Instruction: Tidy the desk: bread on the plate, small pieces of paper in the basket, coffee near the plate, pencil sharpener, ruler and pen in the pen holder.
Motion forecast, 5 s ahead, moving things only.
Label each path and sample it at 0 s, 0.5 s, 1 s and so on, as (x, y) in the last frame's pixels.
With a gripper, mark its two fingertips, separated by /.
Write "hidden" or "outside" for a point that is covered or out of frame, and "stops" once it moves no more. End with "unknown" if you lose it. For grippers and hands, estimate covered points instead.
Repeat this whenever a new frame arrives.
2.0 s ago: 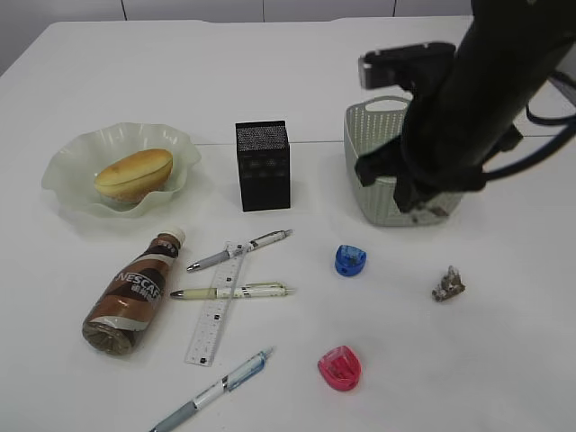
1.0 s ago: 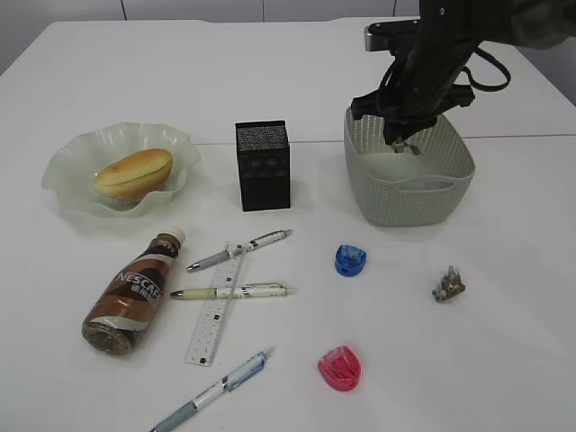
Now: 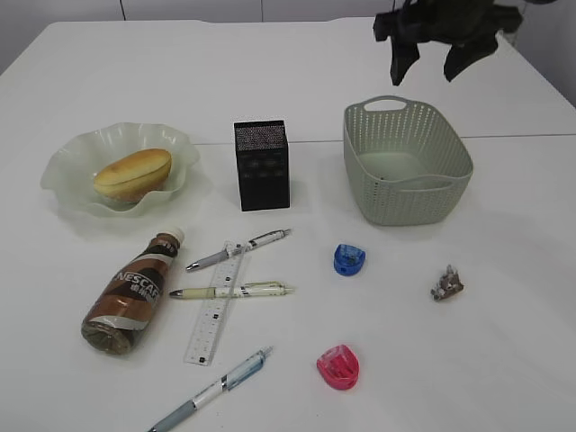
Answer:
small crumpled paper scrap: (447, 284) (447, 284) (447, 284) (447, 284) (447, 284) (447, 284) (447, 284) (447, 284) (441, 286) (439, 287) (444, 260)
robot's right gripper: (400, 78)/(445, 74) (452, 44)/(507, 43) (497, 182)/(545, 178) (465, 211)/(509, 208) (426, 248)/(472, 249) (421, 264)/(465, 262) (425, 279)/(468, 276) (425, 289)/(467, 285) (433, 285)/(452, 284) (446, 286)/(446, 286) (452, 256)/(452, 256)

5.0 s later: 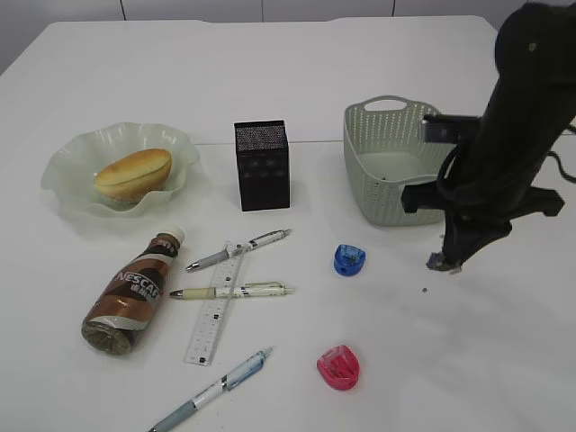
small crumpled paper scrap: (444, 260) (442, 122) (401, 103) (416, 152) (415, 166) (414, 174) stops
robot's left gripper: outside outside outside outside outside outside outside (56, 162)/(107, 167) (88, 231)/(133, 241) (118, 225)/(164, 235) (122, 246)/(167, 256)
robot's right gripper: (452, 256)/(452, 256) (454, 118)/(454, 118) (412, 100)/(412, 100) (408, 123)/(432, 122) (389, 123)/(428, 125) (403, 109)/(441, 109) (437, 6)/(483, 10) (510, 25)/(563, 30) (535, 12)/outside stops

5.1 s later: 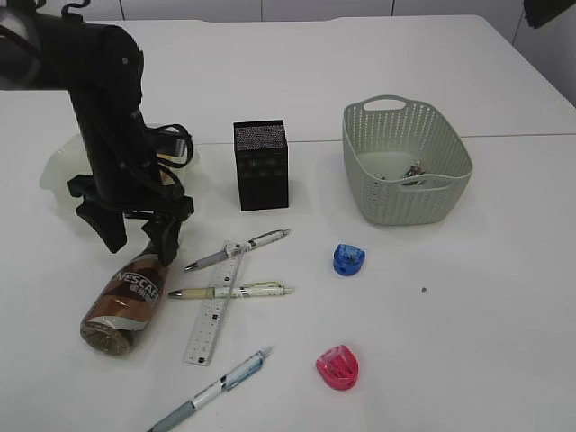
brown Nescafe coffee bottle: (131, 293) (131, 293) (131, 293) (129, 293) (127, 293) (124, 294) (82, 302) (51, 255) (57, 202) (81, 203) (89, 216)
robot's left gripper: (123, 249)/(167, 259) (122, 265)/(165, 276) (125, 271)/(168, 281) (127, 271)/(167, 281) (135, 273)/(160, 279) (139, 273)/(157, 278) (95, 285)/(116, 290) (64, 228)/(87, 232) (42, 157)/(65, 160) (70, 185)/(91, 186) (77, 194)/(98, 195)

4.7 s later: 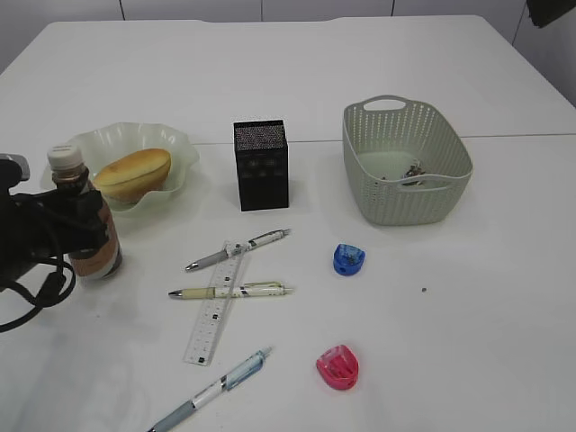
robot's left gripper: (78, 196)/(98, 197) (77, 194)/(98, 195) (82, 199)/(102, 200) (84, 195)/(107, 196) (76, 196)/(117, 199) (46, 165)/(91, 169) outside/(31, 190) outside outside outside outside
robot's right gripper: (540, 11)/outside (540, 11)/outside (540, 11)/outside (540, 11)/outside (540, 11)/outside (540, 11)/outside (539, 11)/outside (544, 9)/outside (526, 170)/outside (407, 284)/(463, 273) (364, 322)/(411, 308)

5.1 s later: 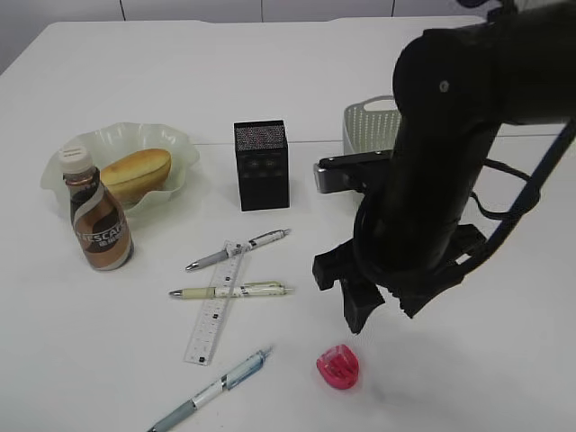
pink pencil sharpener: (338, 367) (338, 367) (338, 367) (338, 367) (338, 367) (340, 367) (342, 367) (343, 367) (345, 367) (347, 366) (341, 346)
robot's right gripper: (354, 324)/(400, 311) (326, 353)/(370, 339) (307, 376)/(352, 355) (315, 366)/(357, 342) (316, 370)/(357, 346) (319, 380)/(360, 355) (319, 383)/(360, 358) (324, 379)/(354, 361) (325, 379)/(354, 360) (325, 380)/(354, 361) (330, 375)/(353, 360)

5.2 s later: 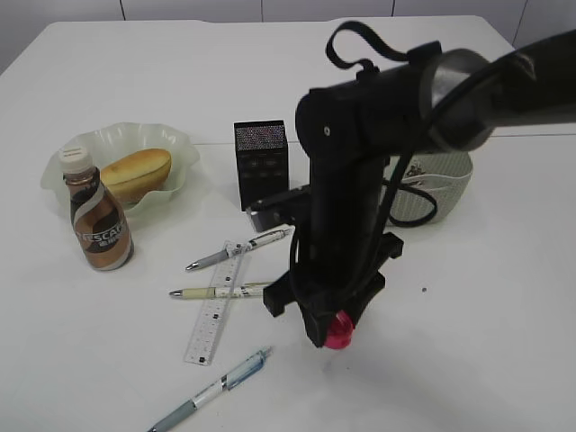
pink pencil sharpener: (336, 328) (272, 183) (251, 81) (260, 95) (264, 113) (264, 125) hidden hidden hidden hidden hidden
robot's right gripper: (317, 339)/(341, 325) (252, 187)/(279, 180) (237, 74)/(264, 67) (232, 92)/(256, 86) (247, 103)/(270, 98) (242, 113)/(264, 107) (252, 110)/(274, 104) (248, 112)/(276, 104) (251, 109)/(282, 101) (299, 114)/(334, 108) (291, 149)/(325, 145)

